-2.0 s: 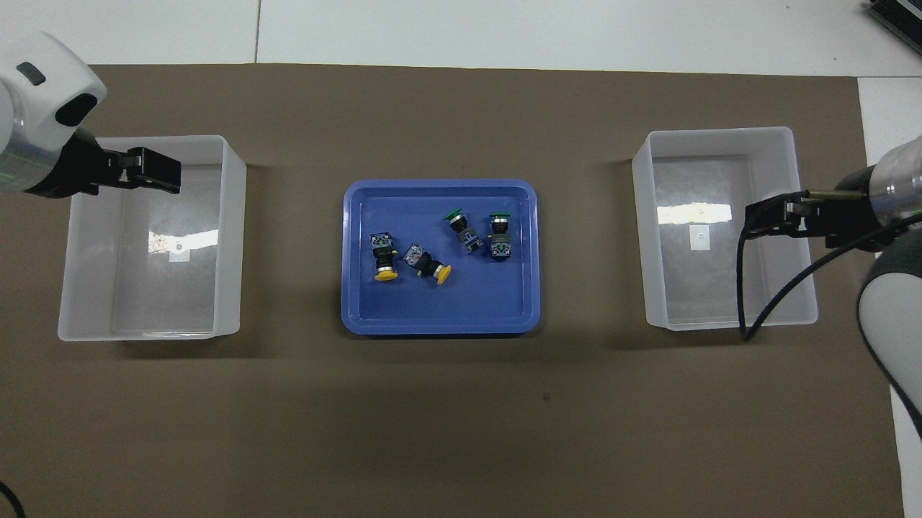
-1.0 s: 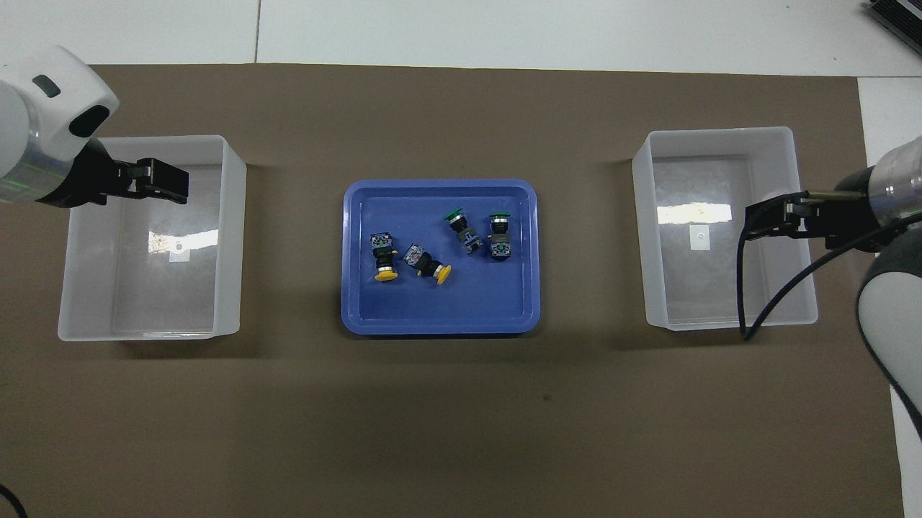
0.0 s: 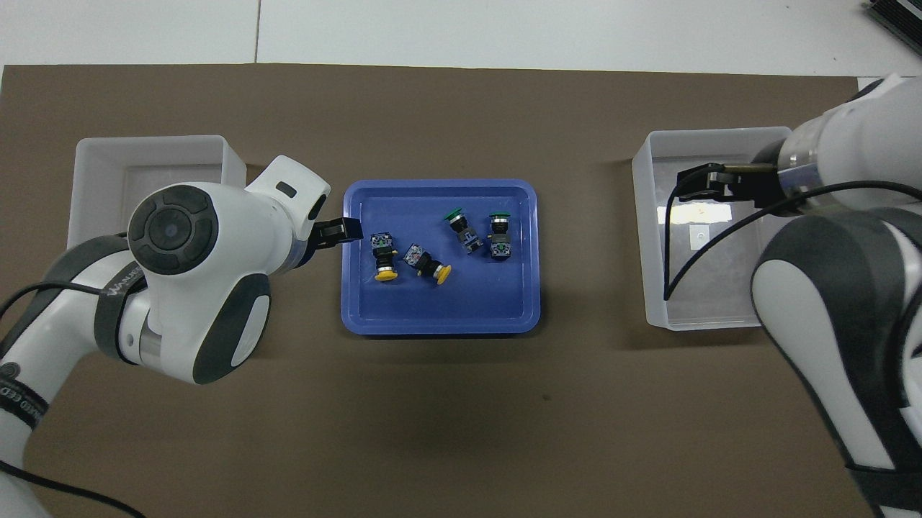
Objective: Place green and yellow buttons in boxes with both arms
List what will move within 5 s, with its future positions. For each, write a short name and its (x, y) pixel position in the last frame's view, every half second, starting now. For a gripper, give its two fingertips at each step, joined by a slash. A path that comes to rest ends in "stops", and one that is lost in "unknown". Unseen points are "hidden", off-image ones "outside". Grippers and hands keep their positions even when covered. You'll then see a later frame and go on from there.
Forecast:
yellow push button: (383, 258) (383, 258) (383, 258) (383, 258) (383, 258) (381, 259) (378, 247) (329, 200) (204, 172) (163, 195) (150, 223)
green push button: (498, 236) (498, 236) (498, 236) (498, 236) (498, 236) (496, 236) (558, 214) (659, 197) (716, 196) (715, 198) (709, 201)
robot's left gripper: (348, 235)/(292, 249) (377, 249)/(326, 263) (392, 249)/(344, 263) (398, 246)/(356, 259) (397, 248)/(362, 258) (391, 248)/(369, 254) (390, 240)/(368, 246) (336, 185)/(312, 194) (212, 155)/(186, 163) (175, 200)/(149, 205) (157, 222)/(133, 228)
robot's right gripper: (715, 195)/(648, 189) (607, 195)/(550, 185) (552, 209)/(499, 201) (523, 222)/(478, 219) (516, 226)/(479, 224) (503, 228)/(487, 227) (557, 202)/(539, 199) (669, 188)/(650, 187) (725, 187)/(707, 187) (719, 192)/(702, 192) (746, 179)/(693, 180)

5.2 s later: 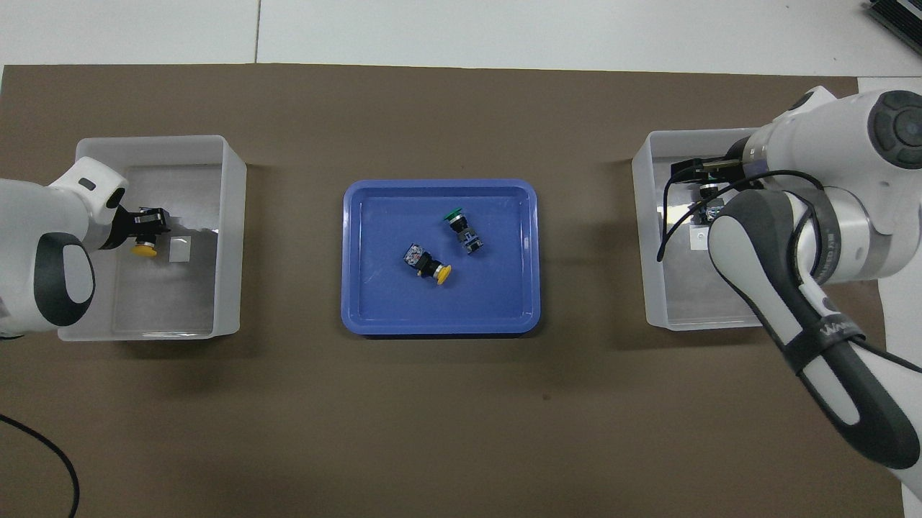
yellow push button: (426, 265) (426, 265) (426, 265) (426, 265) (426, 265) (426, 265) (426, 265) (426, 265) (424, 267) (419, 270) (378, 246)
green push button: (462, 230) (462, 230) (462, 230) (463, 230) (464, 230) (473, 223) (553, 201) (698, 188) (698, 198) (693, 206) (691, 207)
robot's left gripper: (158, 224)/(134, 230) (160, 208)/(111, 218) (230, 186)/(179, 208) (274, 192)/(227, 219) (293, 207)/(249, 233) (329, 212)/(297, 243) (386, 223)/(361, 258) (423, 251)/(401, 284) (428, 254)/(407, 287) (424, 263)/(412, 282) (405, 250)/(394, 265)
robot's right gripper: (730, 177)/(675, 179) (610, 193)/(553, 197) (521, 210)/(469, 220) (487, 227)/(441, 240) (472, 235)/(456, 239) (531, 196)/(513, 199) (660, 177)/(640, 178) (709, 194)/(691, 195) (702, 204)/(685, 205) (723, 197)/(673, 200) (775, 185)/(712, 185)

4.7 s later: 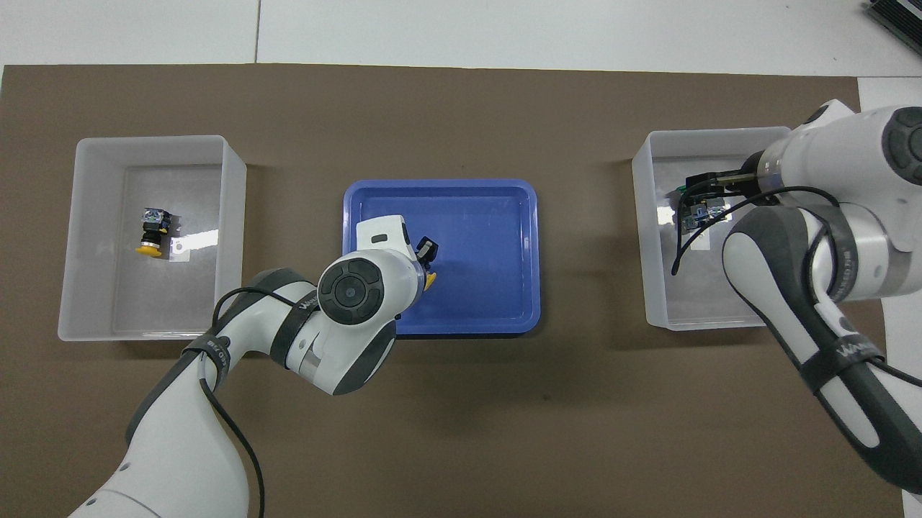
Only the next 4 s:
yellow push button: (415, 268) (347, 226) (253, 188) (206, 193) (201, 217) stops
robot's left gripper: (421, 265)/(412, 279) (373, 225)/(361, 240) (241, 177)/(223, 189) (178, 193)/(158, 200) (206, 221)/(181, 227) (200, 202)/(154, 213) (180, 181)/(124, 191) (151, 167)/(74, 177) (149, 169)/(71, 179)
robot's right gripper: (744, 190)/(688, 193) (794, 191)/(726, 190) (816, 233)/(742, 229) (792, 243)/(719, 237) (788, 248)/(716, 239) (788, 251)/(715, 241) (789, 250)/(716, 241) (799, 243)/(725, 233) (815, 240)/(739, 229)

